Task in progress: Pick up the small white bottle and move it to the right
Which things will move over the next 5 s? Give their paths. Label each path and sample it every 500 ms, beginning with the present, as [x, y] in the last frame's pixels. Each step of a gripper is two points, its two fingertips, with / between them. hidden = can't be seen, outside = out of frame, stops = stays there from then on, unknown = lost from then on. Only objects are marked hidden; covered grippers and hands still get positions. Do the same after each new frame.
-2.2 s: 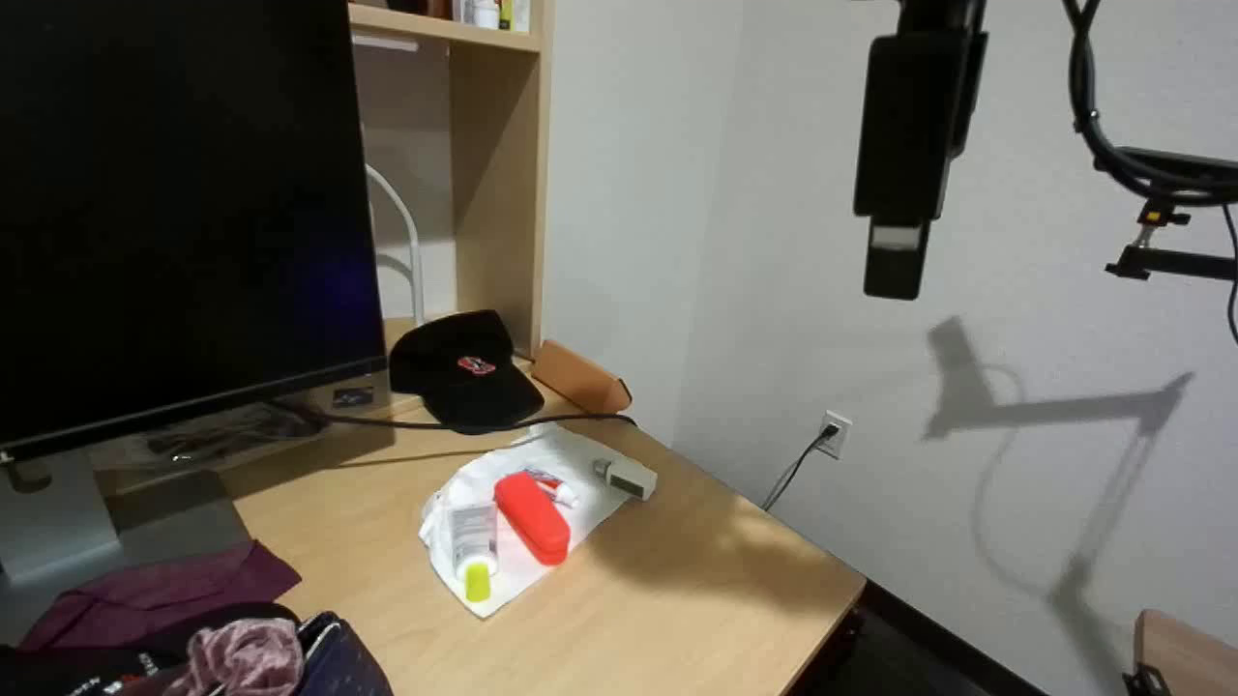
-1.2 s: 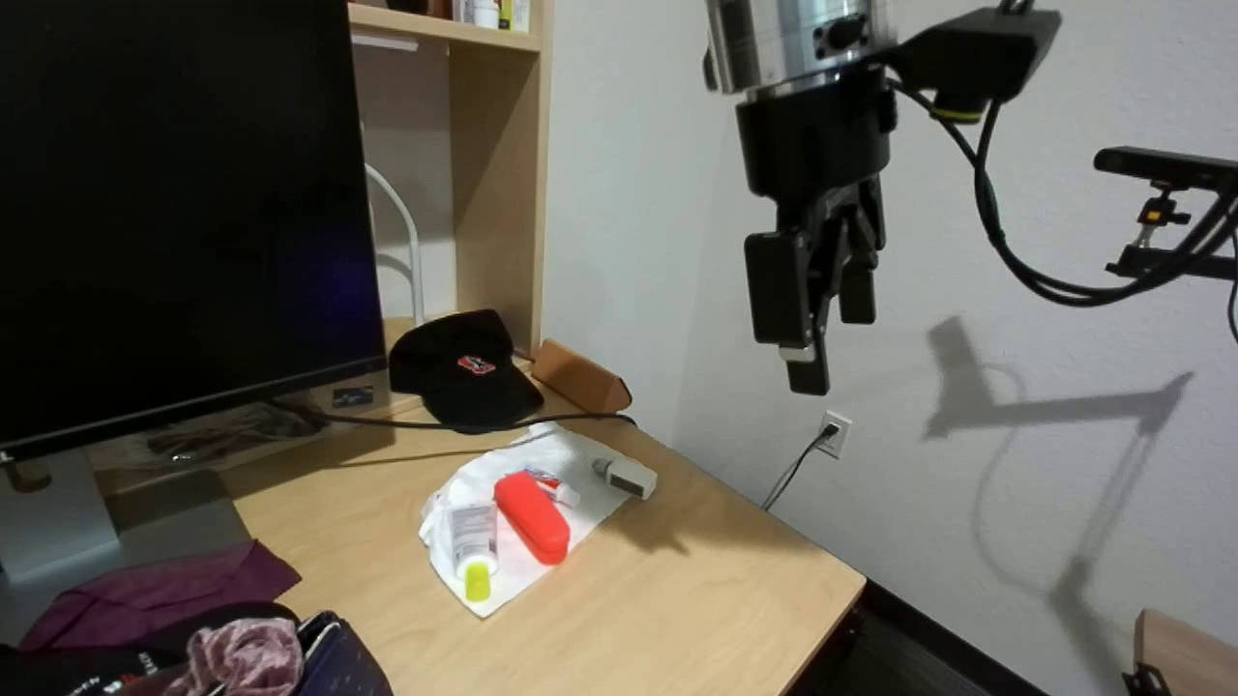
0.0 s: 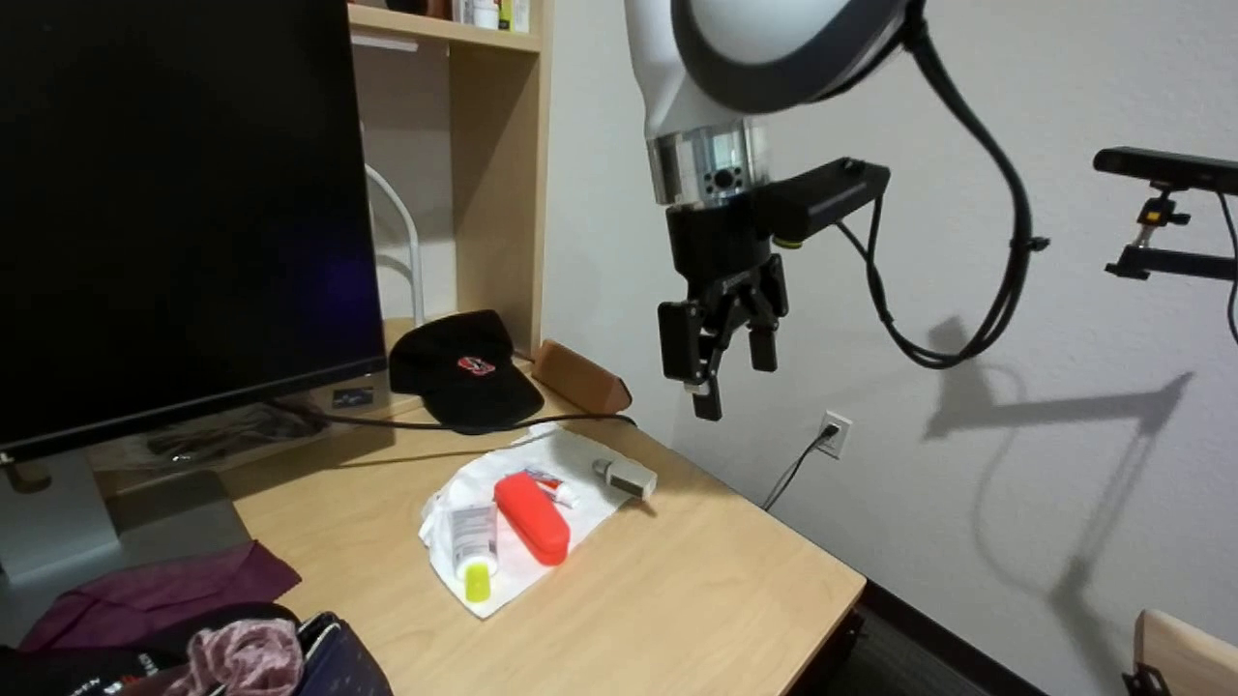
gripper: [768, 368]/[715, 412] [686, 406]/[641, 448] [663, 418]/[619, 460] [645, 412]/[600, 451] [638, 423]/[597, 461] [623, 432]/[586, 470] [617, 429]/[580, 466] [622, 423]/[584, 460] [627, 450]/[591, 489] [619, 447]/[581, 485] [611, 449]/[583, 479]

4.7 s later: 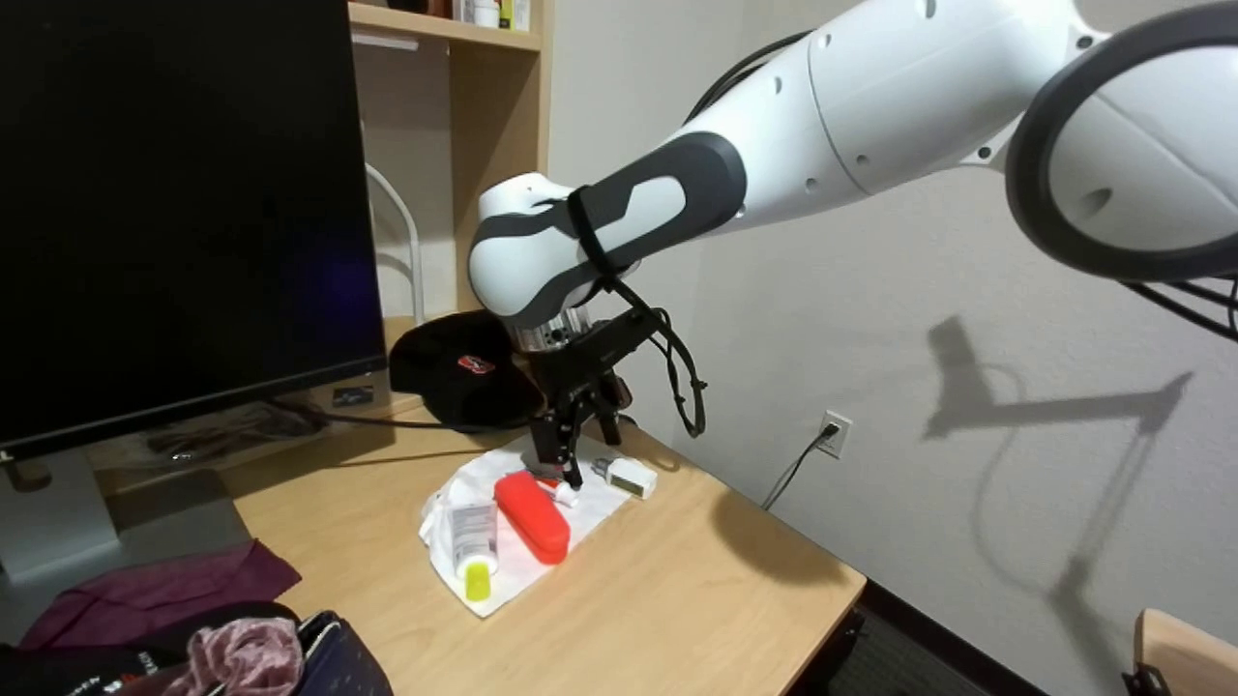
small white bottle with silver cap: [627, 476] [627, 476] [621, 464] [615, 451] [609, 439] [583, 433] [595, 430] [604, 428] [603, 422] [606, 411] [614, 423]
gripper: [616, 444]/[579, 482] [609, 454]/[587, 478] [603, 464]/[595, 473] [601, 454]/[592, 463] [593, 420]/[582, 427] [566, 411]/[553, 415] [600, 400]/[587, 404] [598, 402]/[585, 406] [603, 389]/[590, 392] [601, 377]/[588, 380] [614, 396]/[600, 398]

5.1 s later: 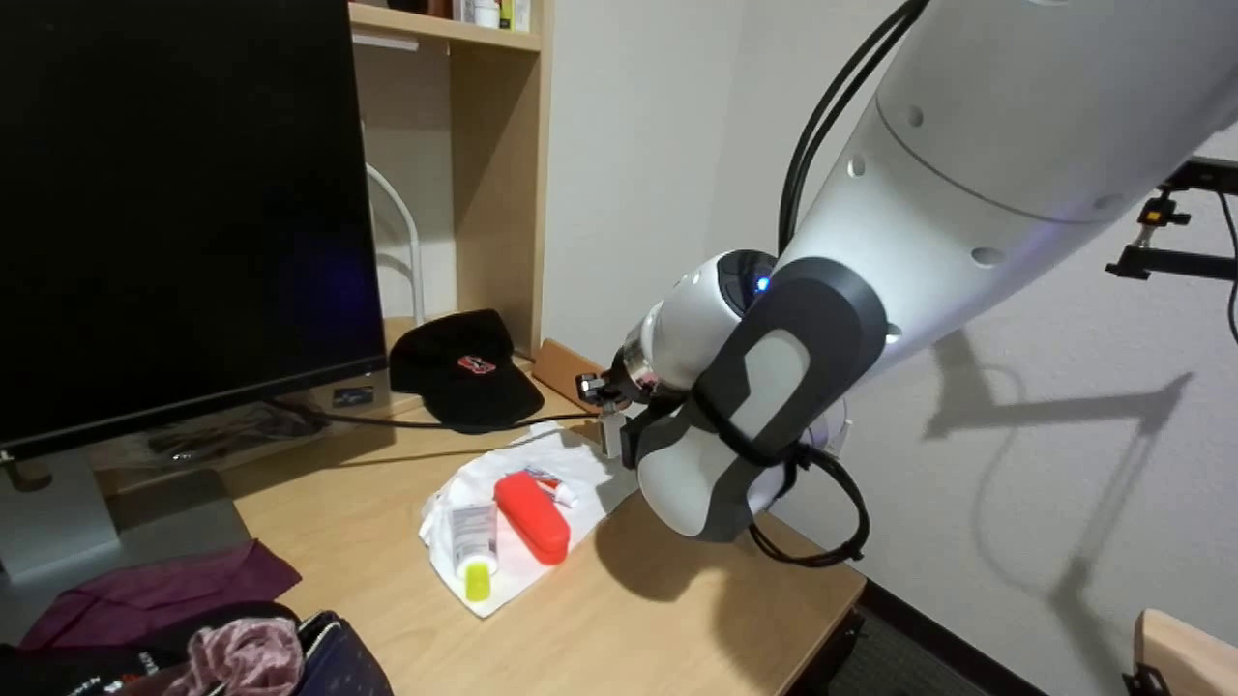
small white bottle with silver cap: [615, 431] [602, 428] [586, 441] [582, 451] stops
gripper: [613, 398]/[600, 400] [603, 395]/[589, 397] [586, 405]/[572, 408] [580, 415]/[566, 419] [583, 419]/[568, 422] [582, 430]/[567, 434] [609, 469]/[561, 481] [657, 470]/[586, 484] [702, 457]/[633, 474] [765, 433]/[702, 456] [788, 407]/[732, 433]

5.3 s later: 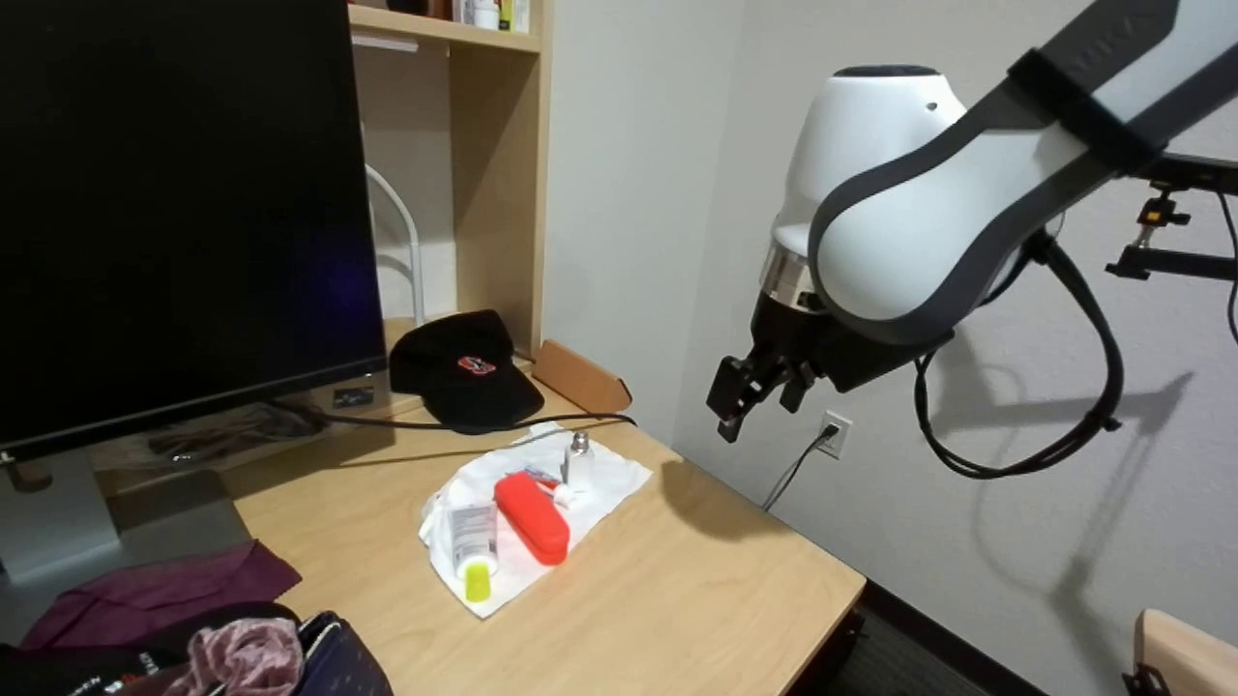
small white bottle with silver cap: [580, 460] [580, 460] [580, 460] [580, 460] [580, 460] [580, 460] [580, 460] [581, 460] [581, 460] [582, 460] [619, 443]
gripper: [787, 408]/[730, 434] [717, 409]/[642, 415] [664, 422]/[584, 420] [635, 423]/[562, 422] [616, 418]/[546, 426] [599, 424]/[549, 430] [612, 426]/[548, 432] [611, 435]/[552, 441] [595, 446]/[571, 449] [591, 444]/[574, 447] [630, 423]/[614, 426]

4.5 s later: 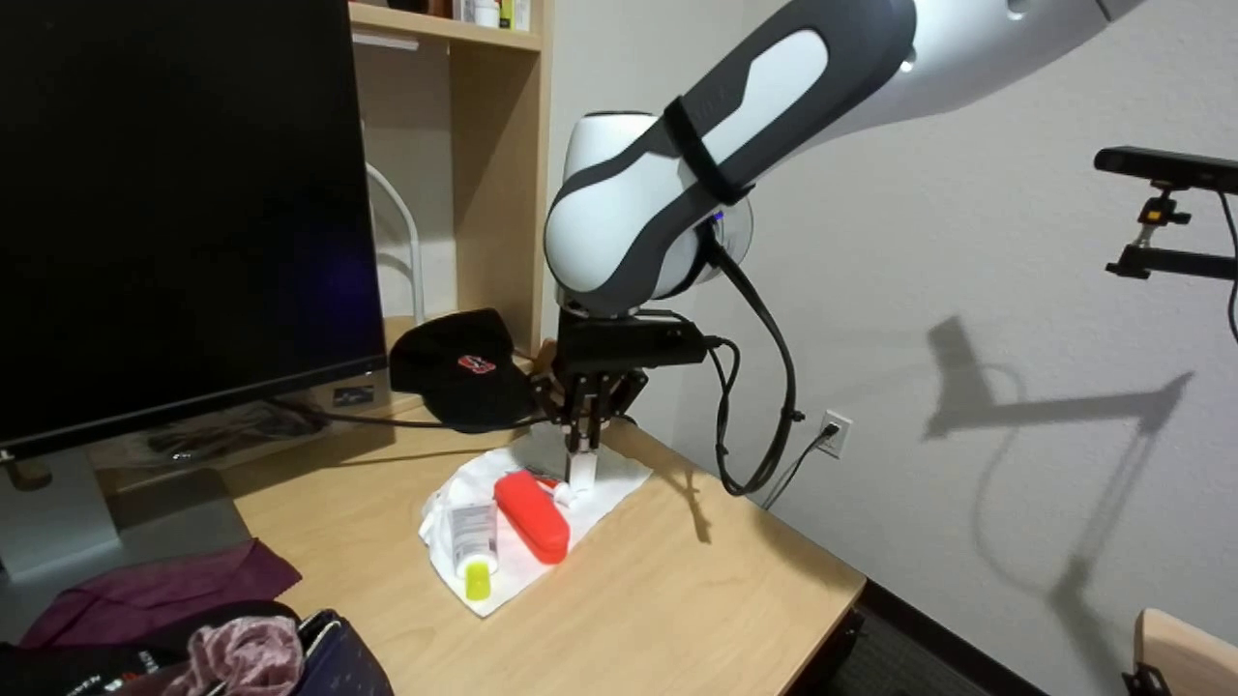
small white bottle with silver cap: [582, 460] [622, 441] [657, 418] [669, 422] [660, 425] [652, 428] stops
gripper: [592, 444]/[574, 446] [633, 421]/[617, 423] [669, 403]/[654, 405] [678, 409]/[665, 412] [661, 415]/[648, 420] [660, 415]/[647, 420] [669, 408]/[635, 423] [670, 348]/[619, 371] [692, 285]/[629, 304] [728, 255]/[658, 274] [790, 290]/[717, 311]

